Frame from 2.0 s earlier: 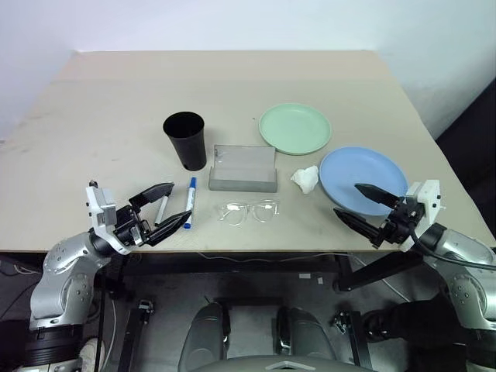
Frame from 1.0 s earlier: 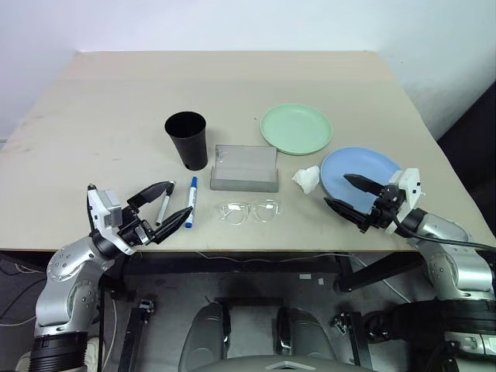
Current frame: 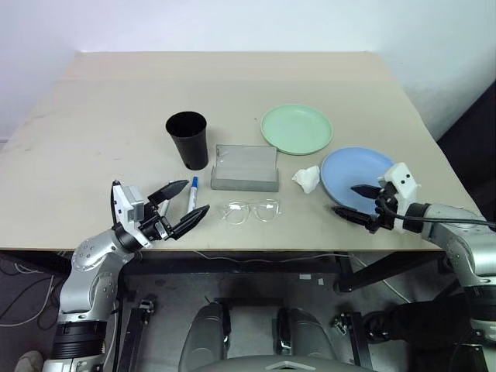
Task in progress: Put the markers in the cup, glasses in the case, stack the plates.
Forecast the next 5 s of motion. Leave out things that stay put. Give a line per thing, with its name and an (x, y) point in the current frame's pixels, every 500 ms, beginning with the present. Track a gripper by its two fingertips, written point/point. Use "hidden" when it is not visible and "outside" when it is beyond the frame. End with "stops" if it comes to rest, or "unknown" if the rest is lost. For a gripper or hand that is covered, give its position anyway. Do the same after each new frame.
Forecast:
blue plate: (363, 181) (363, 181) (357, 174) (355, 150) (330, 113) (284, 106) (275, 120) (281, 118) (280, 121) stops
crumpled white tissue: (305, 179) (305, 179) (301, 177) (298, 176) (294, 174) stops
clear glasses: (249, 212) (249, 212) (245, 210) (242, 210) stops
gray glasses case: (244, 169) (244, 169) (239, 168) (236, 168) (231, 167) stops
black-capped marker: (164, 204) (164, 204) (160, 205) (156, 205) (151, 205) stops
blue-capped marker: (191, 203) (191, 203) (187, 203) (183, 203) (178, 203) stops
left gripper: (189, 181)/(210, 205) (189, 182)/(211, 207) (189, 188)/(208, 214) (182, 191)/(201, 219) (177, 188)/(197, 215) (174, 186)/(196, 211) (174, 187)/(197, 211) stops
right gripper: (350, 188)/(331, 208) (339, 188)/(322, 206) (336, 190)/(329, 195) (337, 162)/(330, 167) (316, 123)/(308, 128) (270, 119)/(265, 124) (257, 133)/(252, 138) (262, 126)/(255, 134) (278, 107)/(261, 119) (297, 107)/(275, 122) (302, 162)/(286, 172)

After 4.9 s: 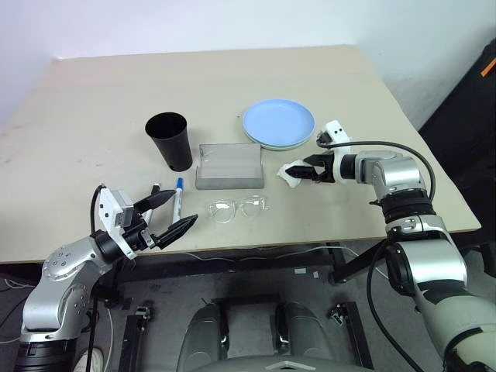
crumpled white tissue: (292, 174) (297, 171) (311, 120) (296, 119) (291, 124) (286, 128) (282, 132) (282, 132) (280, 132) (278, 131) (275, 131)
clear glasses: (239, 210) (239, 210) (239, 210) (239, 210) (239, 210) (239, 210) (239, 210) (239, 210) (236, 202) (233, 190) (229, 177)
left gripper: (176, 191)/(198, 215) (176, 190)/(198, 215) (173, 191)/(195, 215) (174, 186)/(197, 208) (166, 192)/(189, 214) (159, 198)/(180, 221) (151, 204)/(172, 228) (152, 207)/(173, 231) (155, 206)/(175, 230) (158, 202)/(179, 226) (162, 199)/(182, 222)
right gripper: (303, 160)/(285, 171) (296, 169)/(289, 175) (308, 120)/(302, 124) (292, 121)/(288, 127) (276, 135)/(271, 150) (261, 149)/(255, 172) (242, 169)/(237, 199) (237, 190)/(233, 215) (234, 194)/(231, 207) (231, 182)/(229, 193) (228, 170)/(226, 178)

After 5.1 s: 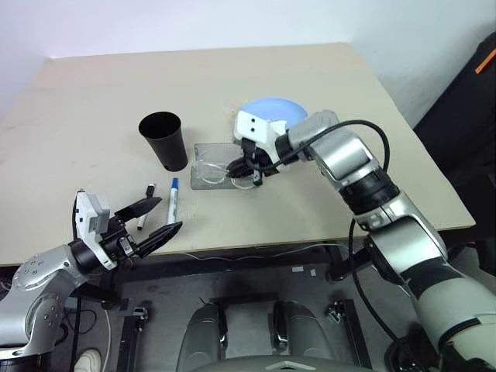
clear glasses: (228, 174) (224, 167) (223, 171) (224, 173) (224, 175) (224, 175) (224, 175) (224, 175) (224, 175) (230, 182) (237, 205)
gray glasses case: (225, 167) (225, 167) (225, 167) (225, 167) (225, 167) (225, 167) (225, 167) (225, 166) (225, 164) (232, 172) (238, 198)
left gripper: (163, 198)/(183, 222) (163, 205)/(183, 227) (163, 208)/(184, 230) (163, 209)/(184, 232) (163, 204)/(185, 227) (166, 201)/(188, 224) (170, 202)/(191, 224) (169, 203)/(190, 225) (169, 204)/(190, 227) stops
right gripper: (227, 167)/(226, 175) (224, 162)/(222, 170) (220, 169)/(219, 177) (221, 166)/(219, 183) (228, 153)/(226, 173) (242, 162)/(240, 180) (251, 170)/(250, 188) (250, 177)/(248, 189) (248, 184)/(247, 190) (257, 191)/(255, 196) (268, 212)/(266, 219)

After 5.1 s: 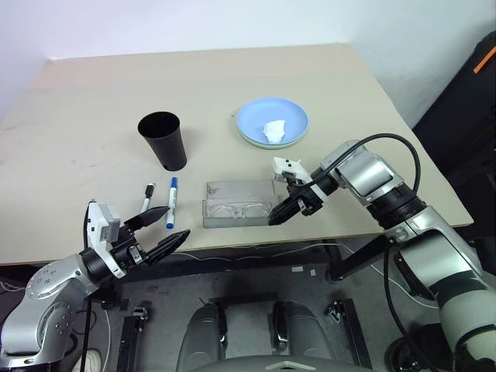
gray glasses case: (239, 204) (236, 205) (236, 205) (236, 205) (236, 206) (236, 207) (236, 208) (236, 208) (236, 209) (237, 211) (241, 216)
left gripper: (170, 207)/(191, 230) (169, 206)/(190, 229) (172, 201)/(192, 224) (169, 196)/(190, 218) (162, 202)/(182, 222) (162, 205)/(183, 227) stops
right gripper: (270, 217)/(268, 224) (264, 215)/(268, 235) (260, 188)/(261, 208) (246, 146)/(239, 158) (231, 159)/(225, 164) (233, 167)/(229, 172) (233, 171)/(231, 177) (227, 160)/(225, 170) (228, 164)/(225, 179) (229, 169)/(227, 186) (236, 181)/(236, 197)

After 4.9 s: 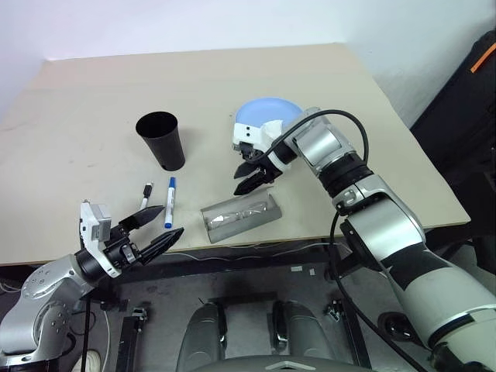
black-capped marker: (143, 207) (143, 207) (143, 207) (143, 207) (143, 207) (143, 207) (143, 207) (143, 207) (143, 207) (138, 207) (145, 197)
left gripper: (164, 206)/(184, 228) (167, 206)/(186, 228) (167, 202)/(186, 224) (133, 191)/(156, 207) (95, 191)/(126, 198) (110, 193)/(140, 199) (127, 194)/(157, 199) (130, 197)/(159, 202) (134, 201)/(154, 205) (135, 204)/(143, 205) (142, 195)/(148, 197)
right gripper: (234, 177)/(234, 194) (243, 193)/(244, 211) (246, 197)/(246, 215) (248, 158)/(246, 186) (271, 139)/(264, 164) (279, 137)/(273, 172) (282, 139)/(276, 177) (285, 141)/(277, 175) (288, 139)/(279, 170) (289, 137)/(278, 167) (287, 136)/(275, 166)

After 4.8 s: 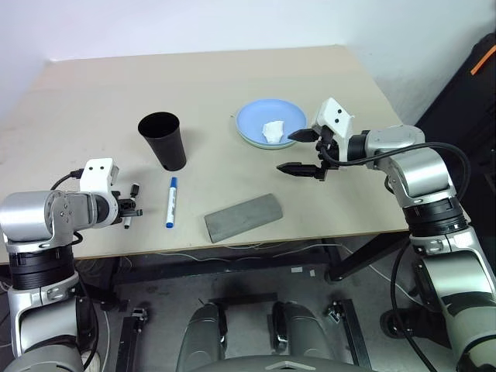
black-capped marker: (131, 206) (165, 183) (161, 111) (149, 76) (149, 90) (153, 111) (153, 124) (153, 129) stops
blue-capped marker: (171, 203) (171, 203) (171, 203) (171, 203) (171, 203) (171, 203) (171, 203) (171, 203) (171, 203) (158, 203) (151, 203)
left gripper: (128, 204)/(136, 205) (163, 183)/(167, 186) (158, 112)/(165, 115) (145, 77)/(153, 79) (145, 92)/(153, 94) (149, 116)/(164, 121) (147, 133)/(174, 144) (148, 157)/(179, 166) (155, 179)/(182, 183) (151, 187)/(179, 190) (150, 194)/(167, 196)

